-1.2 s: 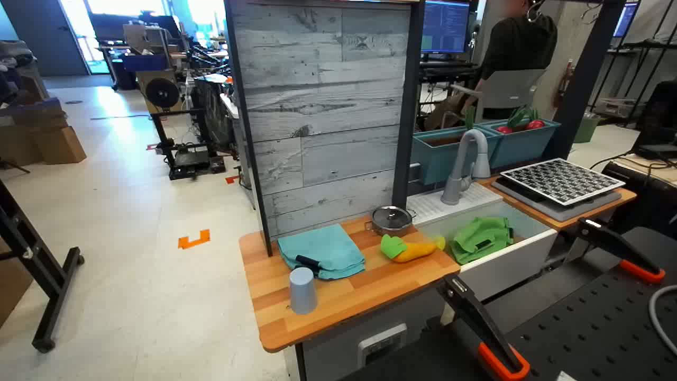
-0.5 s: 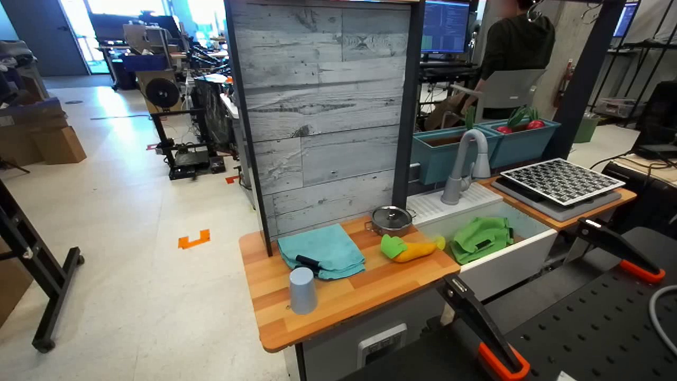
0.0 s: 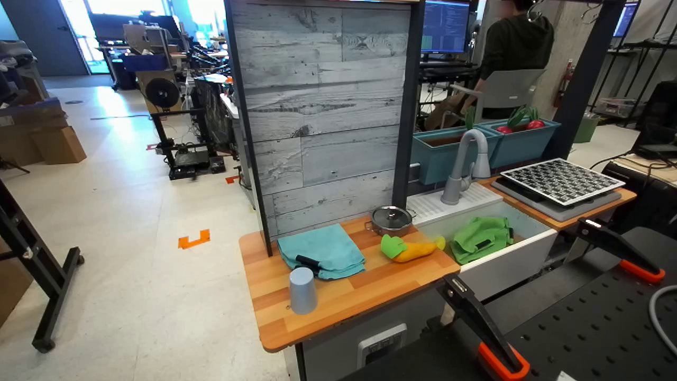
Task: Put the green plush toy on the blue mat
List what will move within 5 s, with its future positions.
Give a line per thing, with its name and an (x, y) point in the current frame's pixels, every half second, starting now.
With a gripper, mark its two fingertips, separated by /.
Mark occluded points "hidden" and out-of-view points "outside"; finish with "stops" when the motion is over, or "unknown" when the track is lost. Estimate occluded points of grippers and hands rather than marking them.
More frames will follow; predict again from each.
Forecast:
gripper: outside outside outside outside (582, 64)/(513, 65) (530, 138)/(468, 128) (489, 172)/(438, 158) (462, 204)/(418, 191) (447, 233)/(406, 220) (437, 251)/(399, 238) (423, 259)/(392, 248)

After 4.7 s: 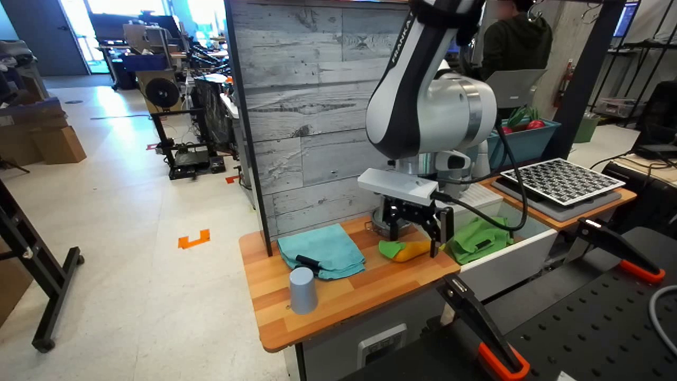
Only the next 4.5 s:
plush carrot with green leaves: (407, 250) (406, 250) (405, 241) (392, 226) (376, 210) (359, 214) (341, 226) (336, 237) (336, 245) (336, 246)
gripper: (433, 255)/(395, 242) (417, 259)/(393, 250) (408, 249)/(401, 246) (406, 226)/(401, 225) (382, 212)/(377, 211) (353, 216)/(347, 215) (340, 229)/(335, 228) (344, 242)/(331, 241) (355, 238)/(319, 237) (361, 231)/(317, 232)

